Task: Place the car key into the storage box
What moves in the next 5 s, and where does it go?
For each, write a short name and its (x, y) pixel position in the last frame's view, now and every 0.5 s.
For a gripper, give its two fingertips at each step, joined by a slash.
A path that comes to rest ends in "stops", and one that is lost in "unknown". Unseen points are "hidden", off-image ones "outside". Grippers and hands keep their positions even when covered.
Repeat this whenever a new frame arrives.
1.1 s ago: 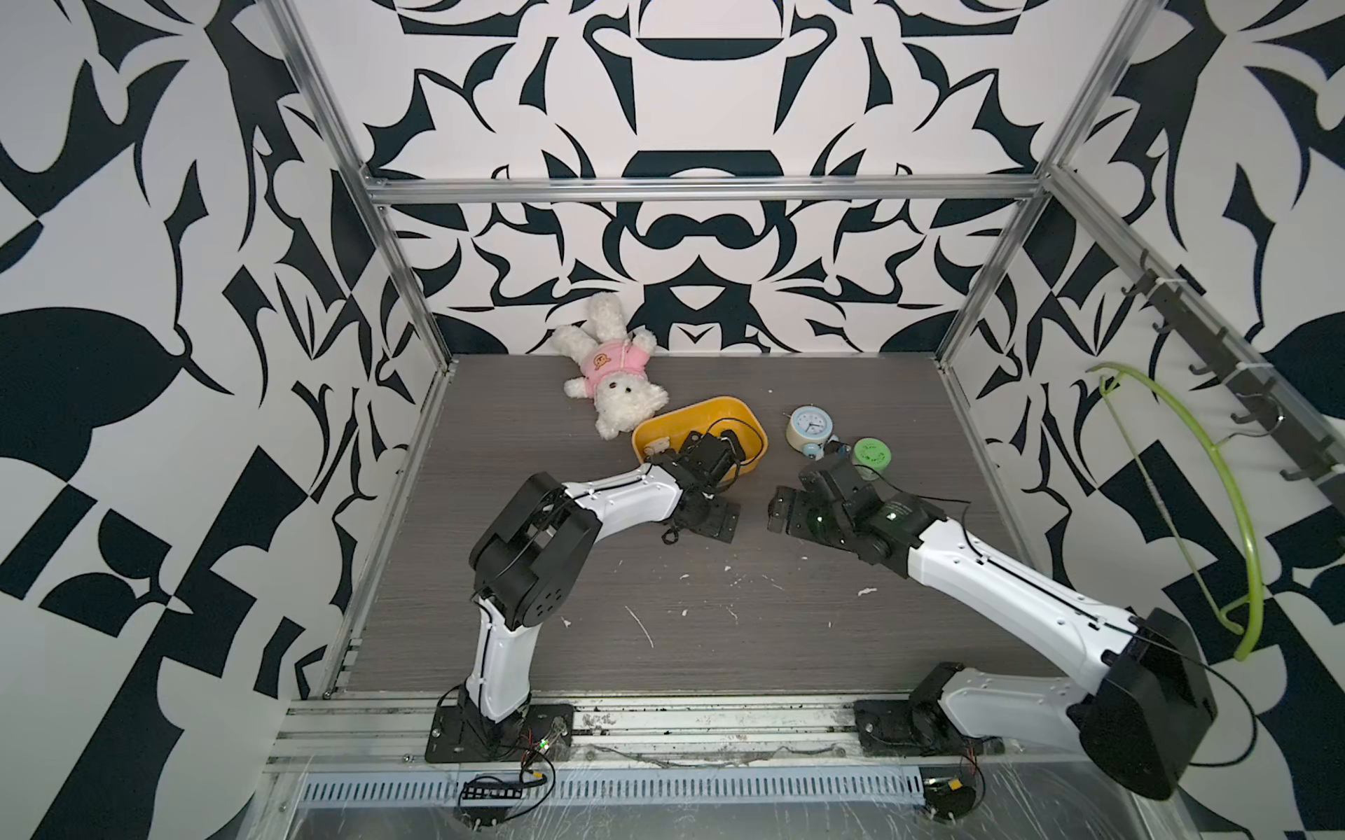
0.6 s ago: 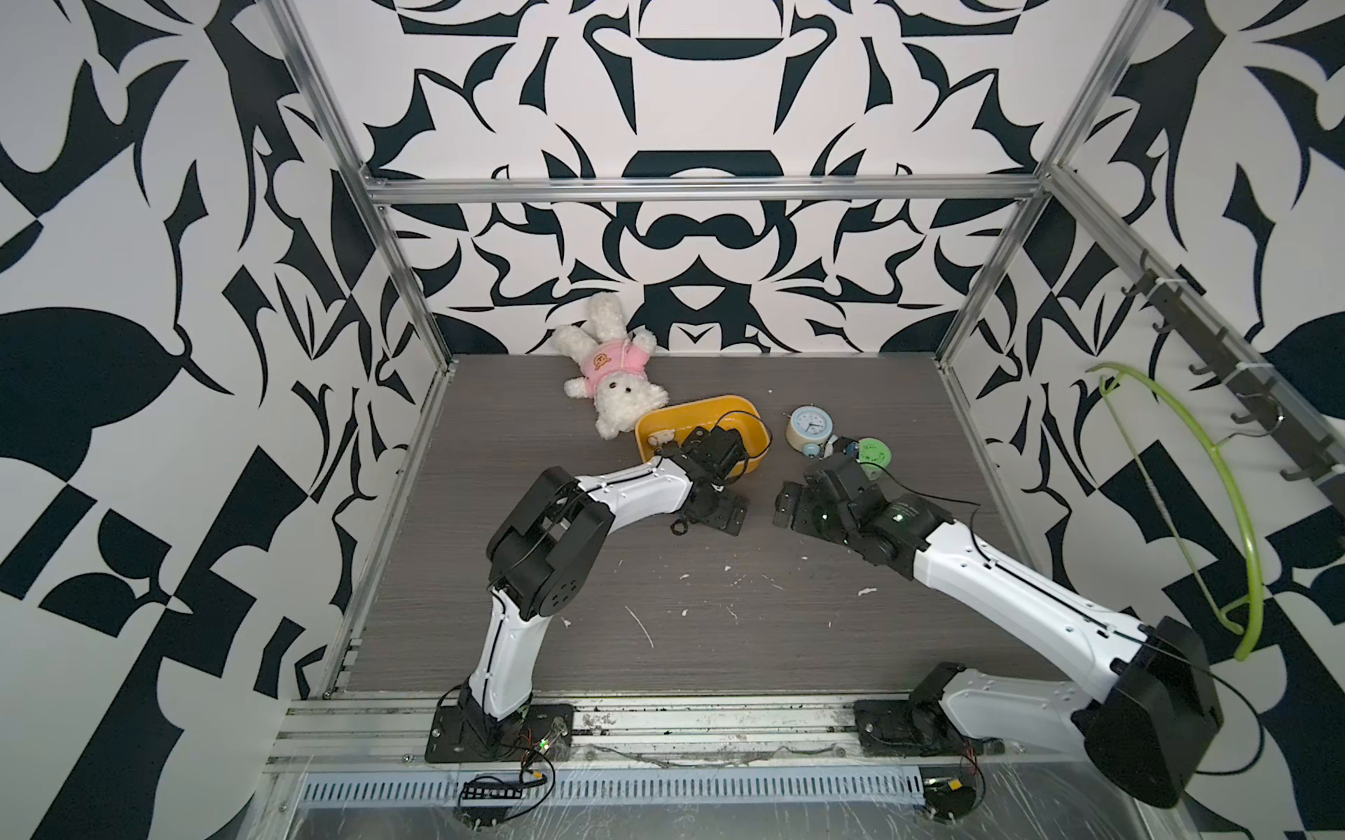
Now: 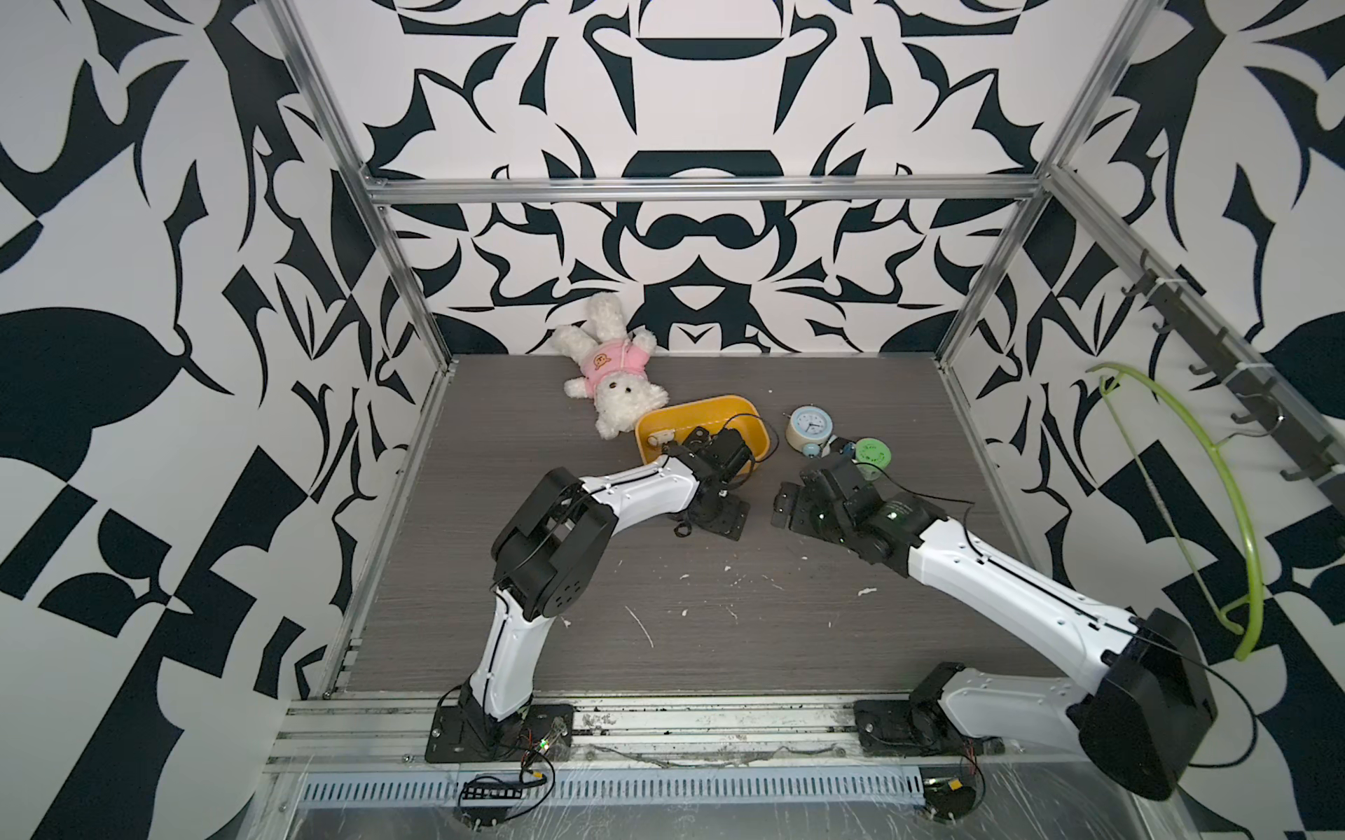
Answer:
black car key: (719, 525) (719, 521) (717, 519) (715, 508) hidden (691, 453) stops
robot's left gripper: (694, 514)/(736, 528) (697, 510)/(729, 519) (701, 514)/(719, 519) (702, 512)/(721, 516) (701, 464)/(721, 468) (678, 438)/(696, 440) (680, 459)/(697, 461) (668, 451)/(714, 455) (590, 431)/(646, 427) (476, 508)/(532, 491) (489, 484)/(541, 473)
robot's right gripper: (774, 501)/(826, 517) (776, 500)/(827, 516) (779, 501)/(831, 517) (783, 498)/(835, 514) (775, 502)/(825, 519) (748, 502)/(790, 521) (750, 498)/(789, 520) (765, 494)/(808, 512) (847, 480)/(904, 484) stops

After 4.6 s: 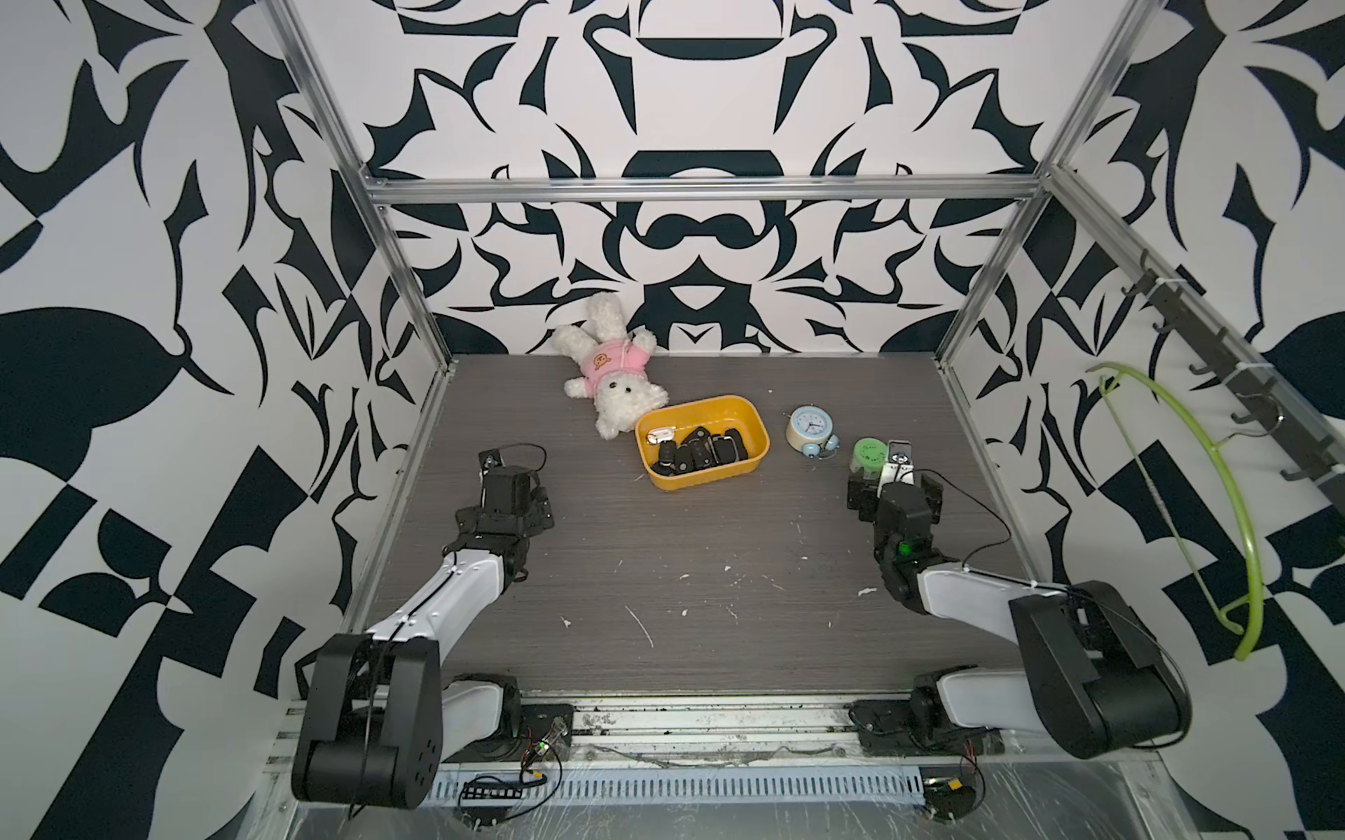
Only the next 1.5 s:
robot's left gripper: (479, 513)/(533, 499) (492, 485)/(544, 475) stops

